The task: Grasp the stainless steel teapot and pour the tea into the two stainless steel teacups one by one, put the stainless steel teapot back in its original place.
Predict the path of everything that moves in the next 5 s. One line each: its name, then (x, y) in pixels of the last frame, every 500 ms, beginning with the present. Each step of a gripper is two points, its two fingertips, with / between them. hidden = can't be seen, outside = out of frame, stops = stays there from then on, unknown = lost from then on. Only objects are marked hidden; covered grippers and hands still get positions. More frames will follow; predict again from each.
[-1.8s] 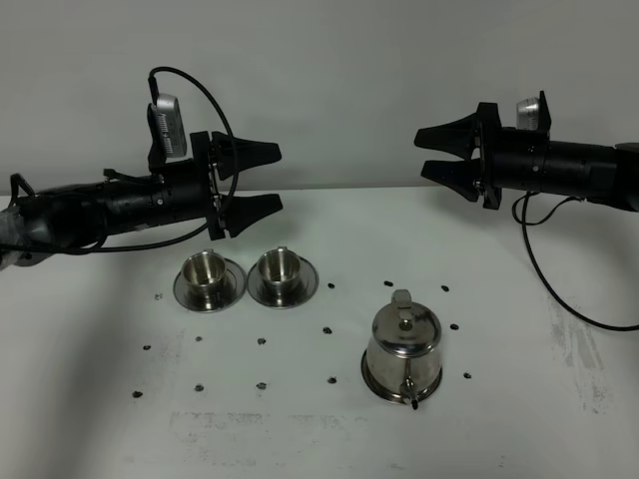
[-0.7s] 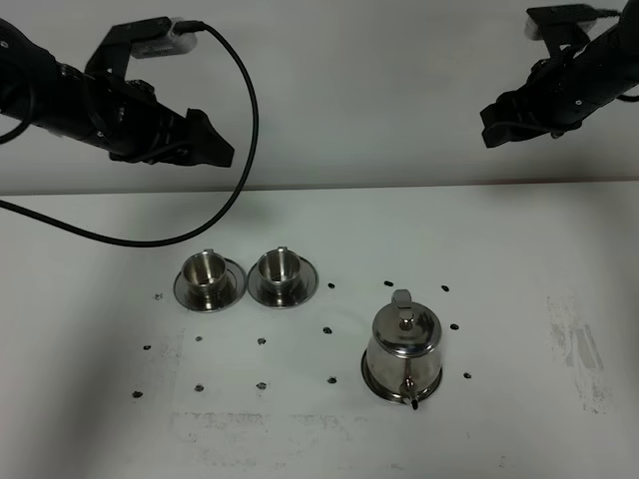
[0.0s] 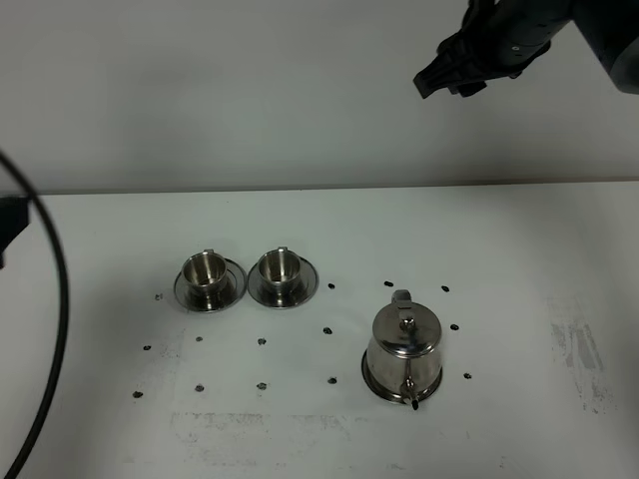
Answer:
right gripper: (421, 87)/(459, 91) (438, 113)/(485, 115) (445, 165)/(494, 167) (433, 206)/(479, 208) (419, 220)/(462, 221) (409, 222)/(450, 223) (374, 229)/(415, 233) (338, 266)/(376, 264) (348, 292)/(383, 288) (380, 305)/(412, 302) (399, 316)/(429, 308)

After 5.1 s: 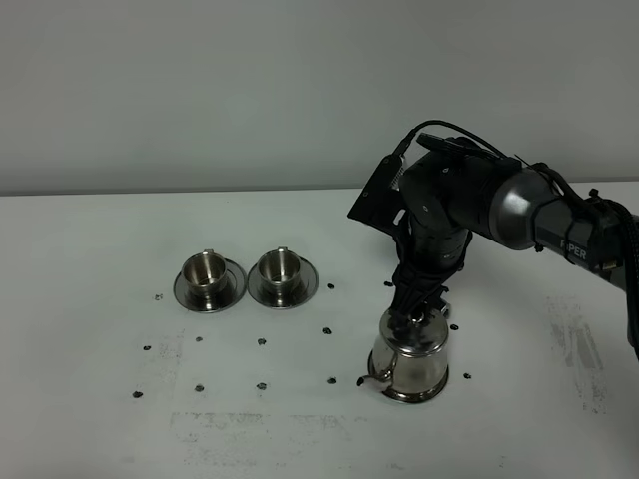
stainless steel teapot: (410, 352) (411, 352) (412, 351) (412, 351) (413, 353) (413, 360) (411, 366) stops
large steel saucer: (408, 370) (409, 370) (410, 370) (410, 370) (411, 371) (412, 379) (409, 385) stops
right gripper: (401, 318)/(431, 309) (405, 285)/(435, 275) (408, 252)/(439, 241) (416, 277)/(445, 267) (416, 309)/(445, 314) (428, 334)/(458, 341) (433, 334)/(458, 349) (456, 319)/(497, 317) (462, 368)/(496, 359) (478, 383)/(514, 374) (459, 399)/(492, 391)

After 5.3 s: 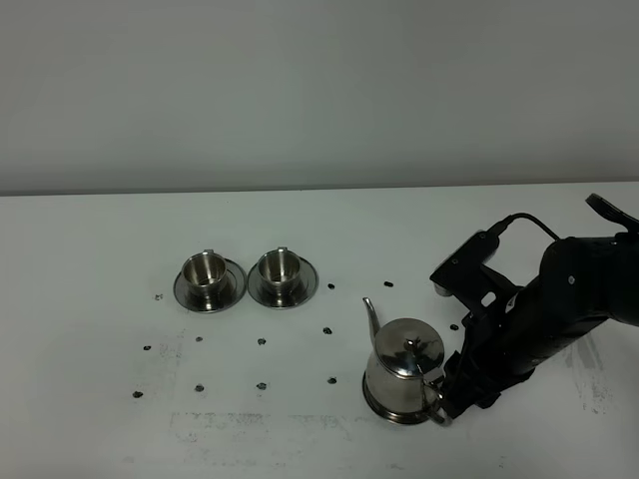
stainless steel teapot: (404, 367) (404, 367) (404, 367) (404, 367) (404, 367) (404, 367) (404, 363) (404, 360) (403, 347) (402, 321) (396, 279)
right gripper: (448, 408)/(479, 401) (427, 391)/(464, 391) (406, 375)/(448, 381) (390, 362)/(435, 375) (392, 368)/(434, 384) (400, 379)/(436, 391) (411, 387)/(440, 392) (419, 394)/(443, 393) (421, 382)/(445, 381) (423, 359)/(447, 357) (422, 317)/(443, 312)

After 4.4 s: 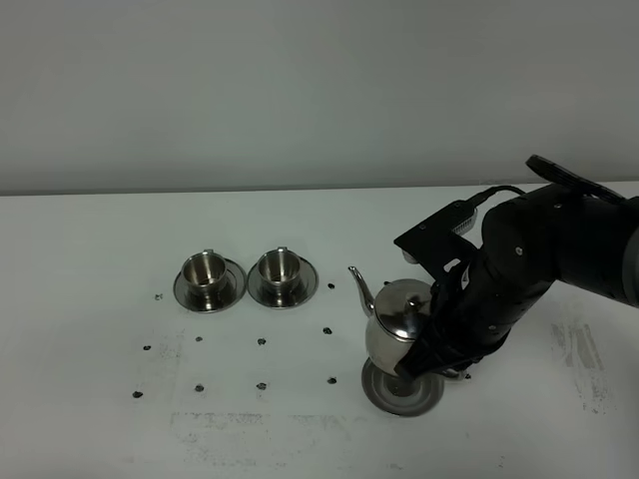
stainless steel teapot: (403, 329) (398, 288) (392, 246) (373, 231) (353, 239) (357, 237) (356, 237) (352, 217) stops
right gripper: (423, 367)/(447, 366) (423, 326)/(444, 321) (422, 284)/(440, 276) (408, 264)/(422, 254) (393, 264)/(401, 251) (396, 259)/(401, 245) (397, 253)/(398, 240) (393, 231)/(393, 218) (390, 230)/(389, 217) stops

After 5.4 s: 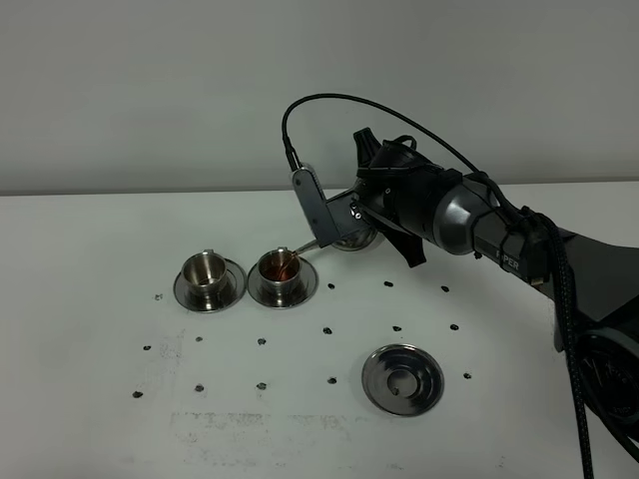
stainless steel teapot: (350, 218) (347, 215) (346, 212) (346, 211) (343, 218) (345, 211) (353, 223) (357, 246) (355, 266) (337, 262) (252, 284)
right gripper: (389, 222)/(385, 210) (386, 215)/(381, 204) (385, 211)/(380, 200) (385, 209)/(380, 198) (382, 223)/(379, 211) (386, 228)/(386, 215) (383, 249)/(396, 241) (377, 276)/(398, 272) (373, 295)/(394, 292) (357, 293)/(378, 290) (279, 319)/(300, 314)

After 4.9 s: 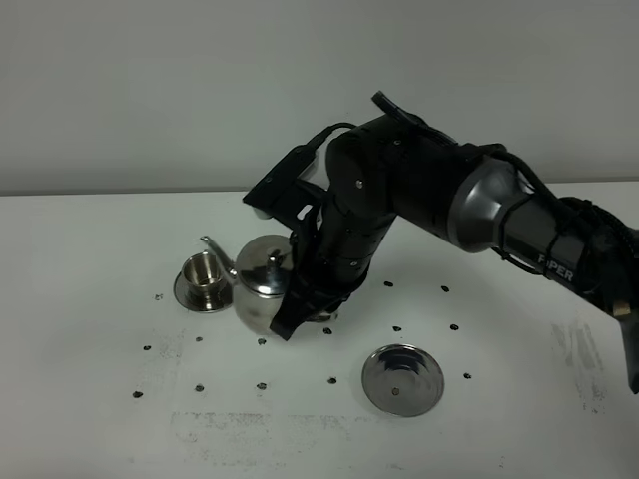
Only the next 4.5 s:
stainless steel teapot: (271, 284) (197, 281) (206, 275) (214, 269) (217, 245) (225, 204) (241, 212) (259, 200) (260, 186) (262, 207)
right gripper: (297, 320)/(318, 314) (225, 316)/(247, 312) (238, 308)/(255, 301) (250, 301)/(263, 290) (263, 271)/(271, 257) (277, 220)/(279, 206) (290, 220)/(288, 207) (306, 207)/(302, 194) (307, 192)/(302, 179) (307, 210)/(302, 198)

